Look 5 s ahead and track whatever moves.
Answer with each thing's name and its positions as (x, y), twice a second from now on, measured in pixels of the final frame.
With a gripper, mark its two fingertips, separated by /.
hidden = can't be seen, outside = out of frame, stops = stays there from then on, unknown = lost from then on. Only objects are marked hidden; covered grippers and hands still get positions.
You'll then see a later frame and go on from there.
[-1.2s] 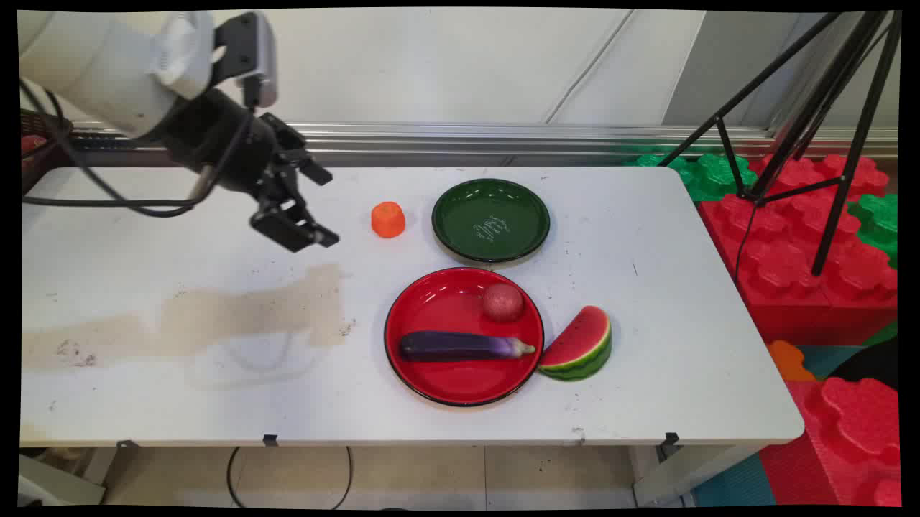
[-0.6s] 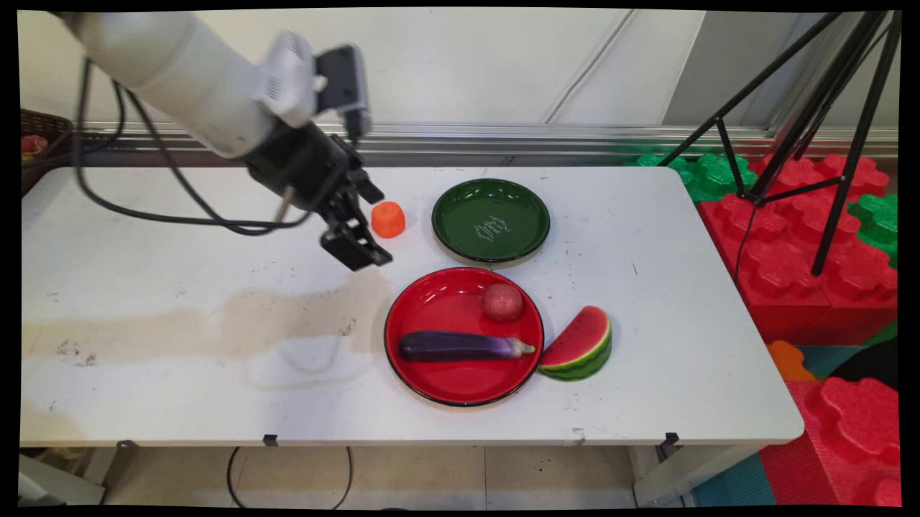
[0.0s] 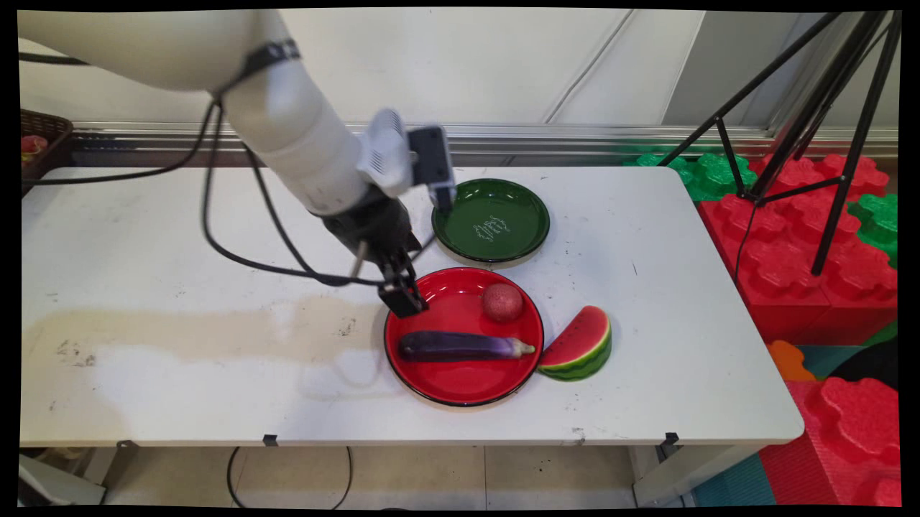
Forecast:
purple eggplant: (461, 346) (461, 346) (461, 346) (461, 346) (460, 341) (461, 317) (474, 254) (487, 192) (492, 165) (492, 164) (492, 180)
robot gripper: (421, 309)/(417, 251) (436, 330)/(433, 276) (452, 351)/(448, 301) (465, 370)/(463, 325) (461, 357)/(458, 327) (461, 329)/(458, 307) (475, 264)/(470, 244) (489, 199)/(484, 182) (493, 172)/(490, 156) (493, 173)/(491, 157) (491, 188)/(491, 173)

